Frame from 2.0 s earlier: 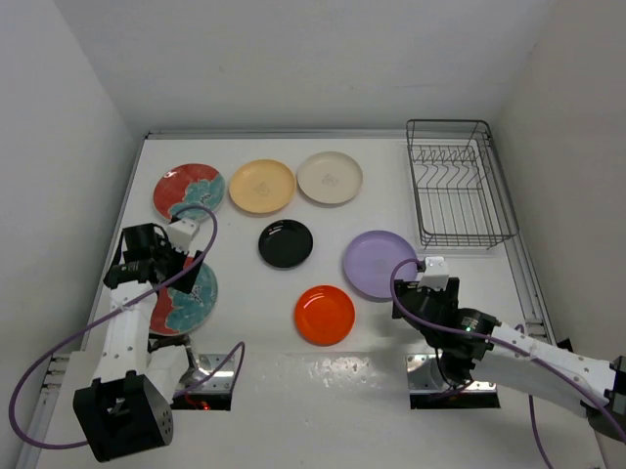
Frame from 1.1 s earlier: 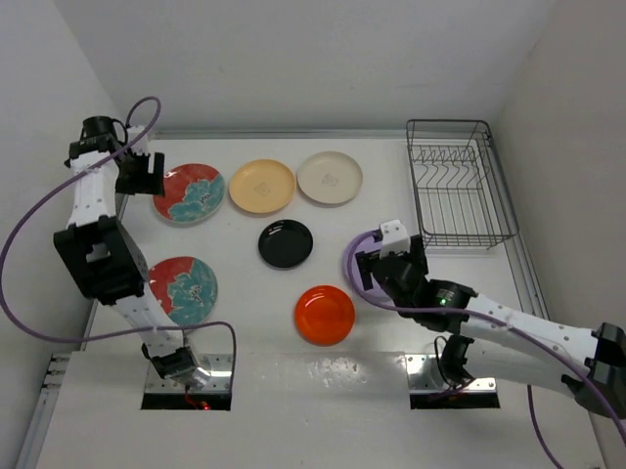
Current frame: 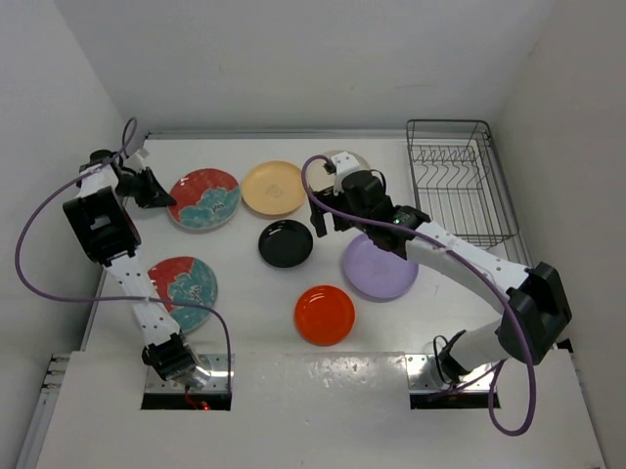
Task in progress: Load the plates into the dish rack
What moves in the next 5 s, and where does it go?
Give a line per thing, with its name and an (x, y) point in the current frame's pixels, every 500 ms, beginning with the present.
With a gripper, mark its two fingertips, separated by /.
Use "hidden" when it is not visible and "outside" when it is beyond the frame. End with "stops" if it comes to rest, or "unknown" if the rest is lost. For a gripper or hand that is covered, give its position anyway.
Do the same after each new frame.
red and teal floral plate: (203, 198) (199, 195) (227, 207) (268, 216) (299, 212) (430, 134) (458, 137) (468, 135) (485, 124) (480, 147) (484, 153)
robot's left gripper: (173, 203)/(173, 203) (169, 182)/(170, 182) (205, 184)/(205, 184) (251, 184)/(252, 185) (235, 161)/(253, 181) (185, 150)/(215, 164) (186, 183)/(213, 197) (185, 192)/(212, 205) (187, 195)/(213, 208) (183, 210)/(204, 225) (142, 257)/(164, 267)
robot's right gripper: (314, 217)/(345, 203) (303, 227)/(329, 212) (289, 200)/(310, 186) (281, 201)/(294, 189) (313, 204)/(315, 203) (452, 128)/(456, 128) (492, 132)/(496, 131) (490, 125)/(493, 124) (506, 119)/(510, 119) (498, 149)/(502, 149) (492, 143)/(523, 145)

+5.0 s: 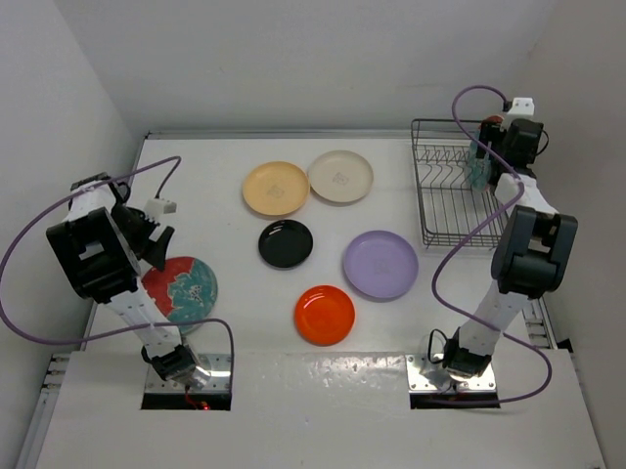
red and teal floral plate: (177, 295) (185, 301) (199, 269) (216, 235) (239, 229) (255, 216) (373, 140) (460, 112) (468, 134) (478, 140) (477, 154)
robot's left gripper: (142, 259)/(163, 270) (146, 301)/(155, 303) (159, 279)/(159, 279) (192, 217)/(192, 218) (210, 202)/(210, 202) (197, 164)/(218, 186) (139, 157)/(171, 167) (149, 174)/(178, 181) (153, 184)/(181, 189) stops
robot's right gripper: (491, 142)/(523, 145) (482, 120)/(522, 120) (417, 138)/(453, 124) (290, 211)/(305, 193) (253, 215)/(258, 206) (276, 203)/(277, 202) (409, 116)/(410, 116) (490, 115)/(491, 115) (489, 120)/(490, 120) (513, 120)/(513, 120) (500, 139)/(501, 139)

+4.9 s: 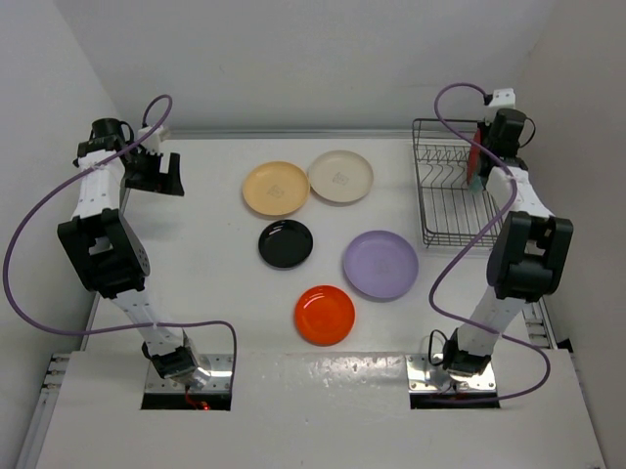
purple plate: (380, 265) (380, 265) (380, 265) (380, 265) (380, 265) (368, 263) (399, 159) (469, 135) (488, 142) (484, 147) (479, 143)
robot's left gripper: (154, 188)/(182, 193) (155, 189)/(183, 195) (172, 195)/(199, 210) (180, 145)/(213, 160) (197, 197)/(227, 213) (191, 191)/(222, 207) (189, 193)/(219, 210) (191, 181)/(220, 198) (189, 184)/(218, 200) (205, 181)/(232, 195) (224, 180)/(250, 193)
robot's right gripper: (502, 139)/(503, 139) (489, 129)/(512, 128) (450, 112)/(491, 106) (417, 236)/(433, 239) (406, 275)/(427, 284) (404, 272)/(404, 272) (437, 157)/(437, 157) (515, 112)/(515, 112) (508, 133)/(508, 133) (502, 139)/(502, 139) (491, 133)/(491, 133)

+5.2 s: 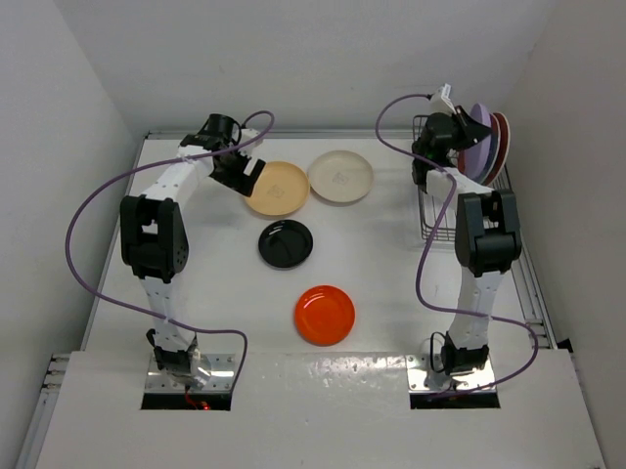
purple plate: (477, 142) (473, 143) (465, 152) stops
yellow plate: (276, 188) (276, 188) (276, 188) (277, 192) (270, 193) (265, 179) (293, 179) (358, 145) (457, 110) (456, 141) (455, 149)
black plate: (286, 243) (286, 243) (286, 243) (286, 247) (286, 261) (287, 272) stops
robot's left gripper: (225, 180)/(250, 193) (224, 180)/(250, 194) (229, 183)/(254, 196) (237, 195)/(260, 203) (249, 195)/(249, 195) (235, 146)/(235, 146) (269, 153)/(269, 153) (226, 133)/(255, 150) (198, 139)/(230, 154) (200, 145)/(230, 159) (210, 158)/(237, 173)
robot's right gripper: (494, 130)/(494, 130) (491, 134)/(491, 134) (468, 151)/(482, 147) (459, 134)/(490, 130) (427, 153)/(461, 147) (336, 184)/(364, 167) (317, 177)/(324, 175) (366, 143)/(368, 143) (482, 111)/(485, 111) (476, 137)/(479, 137) (453, 149)/(482, 150)

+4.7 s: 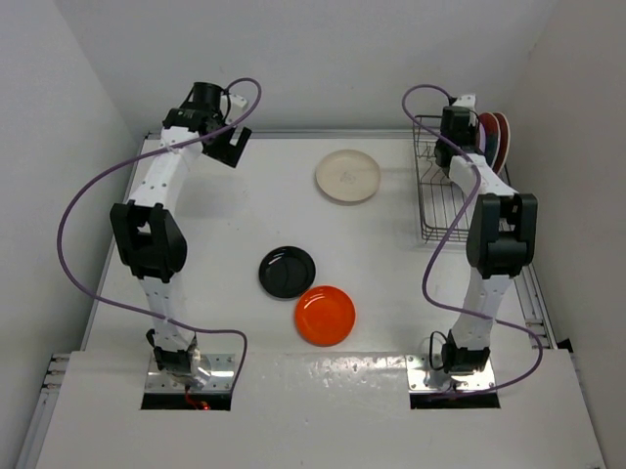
cream plate: (347, 175) (347, 175) (347, 175) (347, 173) (375, 111) (478, 103) (471, 129) (453, 145) (448, 150) stops
robot's left gripper: (202, 147)/(232, 162) (212, 169)/(239, 185) (212, 176)/(238, 192) (211, 183)/(237, 199) (209, 183)/(235, 199) (228, 224)/(246, 242) (236, 222)/(253, 240) (236, 222)/(253, 240) (238, 224)/(254, 242) (245, 230)/(260, 252) (229, 242)/(247, 264)
robot's right gripper: (472, 148)/(475, 148) (453, 140)/(484, 141) (374, 157)/(396, 162) (380, 183)/(380, 183) (402, 121)/(402, 121) (515, 90)/(515, 90) (492, 118)/(492, 118) (471, 132)/(471, 132) (448, 151)/(472, 140) (366, 217)/(391, 211) (349, 309)/(363, 308)

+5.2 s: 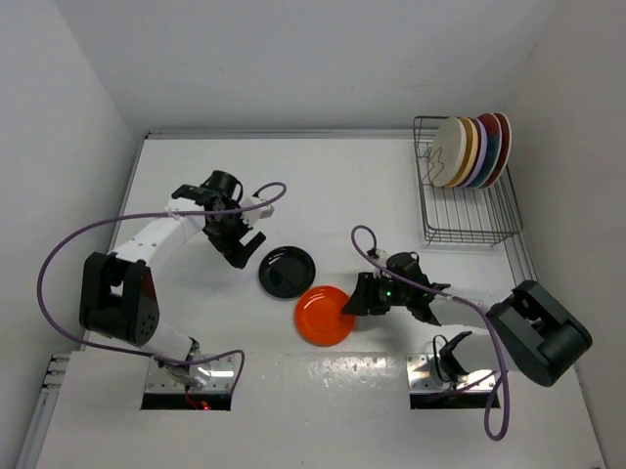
orange plate: (325, 315) (335, 294) (391, 158) (444, 147) (445, 147) (436, 157) stops
black plate: (287, 272) (287, 272) (287, 272) (287, 272) (287, 272) (287, 272) (287, 272) (283, 273) (304, 237) (374, 137) (440, 134)
robot's left gripper: (224, 243)/(243, 265) (219, 241)/(240, 264) (221, 213)/(243, 233) (217, 212)/(238, 230) (213, 207)/(235, 224) (213, 208)/(235, 225) (203, 218)/(226, 236) (192, 230)/(217, 249) (193, 235)/(218, 254) (196, 222)/(223, 236) (194, 225)/(221, 237)
robot's right gripper: (344, 311)/(353, 311) (350, 308)/(350, 308) (433, 146)/(433, 146) (466, 142)/(466, 142) (455, 144)/(455, 144) (426, 156)/(455, 154) (316, 209)/(342, 200) (305, 271)/(318, 269) (310, 268)/(310, 268) (399, 143)/(399, 143) (466, 132)/(466, 132)

